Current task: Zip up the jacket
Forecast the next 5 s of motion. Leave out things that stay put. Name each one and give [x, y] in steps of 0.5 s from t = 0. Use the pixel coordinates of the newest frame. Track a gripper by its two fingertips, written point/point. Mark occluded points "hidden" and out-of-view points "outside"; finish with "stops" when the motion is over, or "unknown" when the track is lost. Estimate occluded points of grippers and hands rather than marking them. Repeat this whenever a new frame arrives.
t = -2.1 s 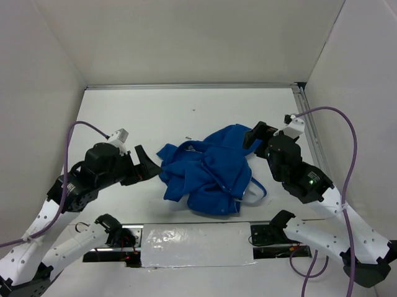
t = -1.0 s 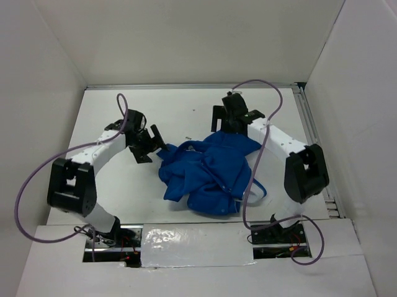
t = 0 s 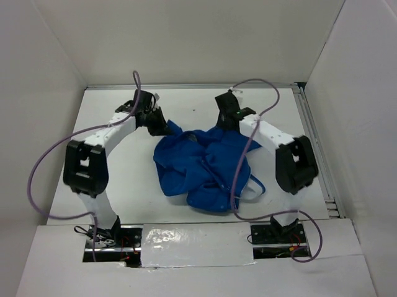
blue jacket: [208, 166] [203, 139] [202, 155] [207, 169] [202, 179] [201, 179] [201, 179] [202, 173] [211, 169] [219, 166] [201, 157]
robot's left gripper: [172, 133]/[172, 133] [153, 90]/[153, 90] [72, 89]/[72, 89] [126, 54]/[126, 54] [141, 120]/[156, 113] [197, 172]/[204, 188] [203, 179]/[207, 187] [194, 151]/[194, 151] [162, 141]/[162, 141] [146, 123]/[146, 123] [160, 106]/[165, 103]
robot's right gripper: [223, 125]/[223, 125] [243, 88]/[243, 88] [310, 68]/[310, 68] [245, 65]/[245, 65] [217, 115]/[236, 121] [224, 122]/[243, 126] [213, 125]/[229, 124] [226, 119]/[226, 119] [273, 91]/[273, 91] [294, 65]/[294, 65] [215, 87]/[218, 89]

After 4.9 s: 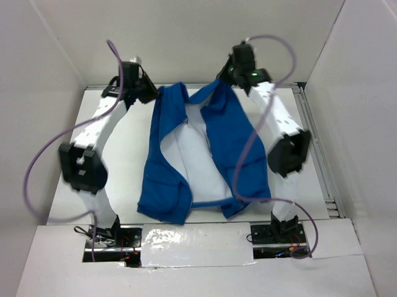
blue jacket: [202, 158] [199, 153] [200, 152] [197, 142] [196, 135] [197, 135] [197, 134] [194, 142] stops
robot's left gripper: [162, 95]/[163, 95] [156, 116]/[171, 107] [166, 187]/[181, 181] [163, 161]/[174, 150] [158, 159]/[172, 151] [151, 187]/[165, 176] [151, 184]/[164, 174] [148, 188]/[161, 176] [149, 190]/[162, 178] [152, 189]/[165, 178] [151, 186]/[165, 175]
robot's right gripper: [219, 77]/[219, 77] [219, 95]/[237, 102] [220, 162]/[238, 165] [210, 158]/[226, 161] [207, 158]/[222, 157] [215, 166]/[219, 166] [217, 154]/[217, 154] [185, 189]/[191, 186] [181, 186]/[196, 182] [186, 185]/[198, 183] [193, 181]/[193, 181]

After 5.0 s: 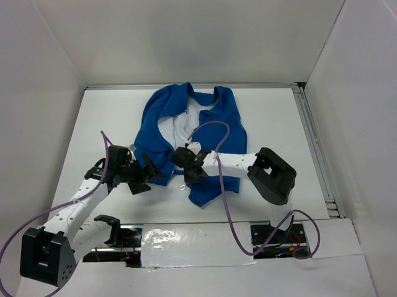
blue jacket: [194, 141] [195, 137] [198, 135] [201, 134] [203, 133] [204, 133] [204, 132] [205, 132] [205, 132] [207, 129] [206, 127]
robot's left gripper: [151, 187]/[164, 176] [151, 181]/[169, 172] [155, 175]/[172, 174] [169, 177]/[179, 179] [178, 170]/[183, 170] [171, 162]/[178, 161] [184, 177]/[198, 181] [181, 180]/[192, 183] [182, 181]/[186, 182] [185, 166]/[188, 166] [163, 147]/[166, 147]
robot's right gripper: [193, 181]/[193, 181] [212, 172]/[212, 172] [219, 168]/[219, 168] [221, 167]/[221, 167] [224, 167]/[224, 167] [235, 167]/[235, 167] stops

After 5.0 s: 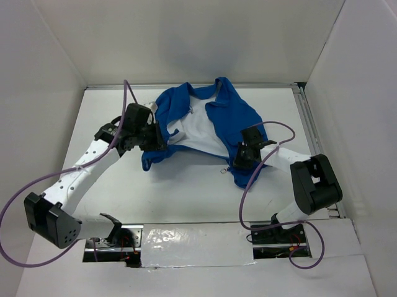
blue jacket: [207, 127] [203, 127] [201, 132] [202, 133] [202, 134] [202, 134] [203, 134] [200, 143] [198, 149] [200, 153] [200, 154]
robot's left gripper: [163, 147]/[166, 147] [149, 143]/[152, 142] [123, 130]/[124, 129] [150, 151]/[167, 146] [161, 184]/[179, 184] [166, 189]/[171, 189] [175, 177]/[175, 177] [193, 172]/[193, 172] [191, 169]/[191, 169] [185, 193]/[185, 193] [183, 195]/[183, 195]
robot's right gripper: [234, 167]/[234, 167] [234, 167]/[234, 167] [233, 166]/[233, 166] [231, 167]/[231, 167] [230, 167]/[230, 167] [230, 167]/[230, 167] [230, 167]/[230, 167] [212, 171]/[212, 171] [206, 171]/[206, 171] [203, 191]/[207, 190] [196, 191]/[205, 189]

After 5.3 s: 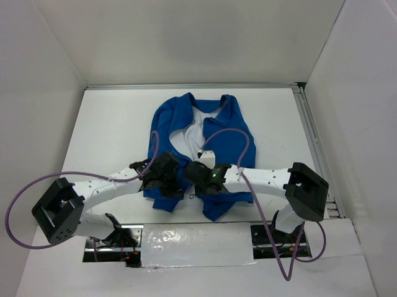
blue jacket: [200, 154] [200, 154] [198, 158] [204, 143] [207, 134] [207, 137] [208, 140] [208, 140] [208, 141] [209, 143] [209, 145]
robot's left gripper: [182, 195]/[182, 195] [183, 195]/[183, 195] [178, 195]/[178, 195] [179, 191]/[179, 191] [188, 176]/[188, 176] [184, 183]/[184, 183] [185, 186]/[185, 186] [185, 185]/[185, 185] [184, 184]/[184, 184] [198, 166]/[198, 166] [204, 168]/[204, 168]
robot's right gripper: [199, 190]/[207, 189] [206, 184]/[206, 184] [195, 211]/[195, 211] [215, 184]/[215, 184] [224, 151]/[224, 151] [215, 188]/[215, 187] [207, 185]/[218, 183] [207, 188]/[218, 187] [211, 186]/[211, 186] [215, 162]/[215, 162] [218, 169]/[218, 169]

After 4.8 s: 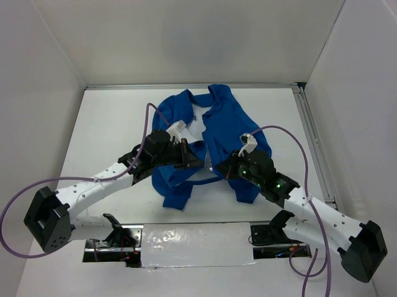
robot's left gripper: [203, 163]/[203, 163] [204, 192]/[204, 192] [200, 201]/[213, 201] [191, 201]/[209, 200] [193, 202]/[208, 201] [193, 203]/[208, 202] [194, 206]/[202, 206] [198, 202]/[198, 202] [198, 167]/[198, 167] [188, 158]/[188, 158] [193, 160]/[193, 160]
robot's right gripper: [216, 166]/[216, 166] [224, 172]/[224, 172] [228, 172]/[228, 172] [229, 172]/[229, 172] [230, 173]/[230, 173] [232, 175]/[232, 175] [235, 176]/[235, 176] [231, 177]/[231, 177] [220, 164]/[220, 164] [210, 164]/[210, 164] [206, 163]/[206, 163]

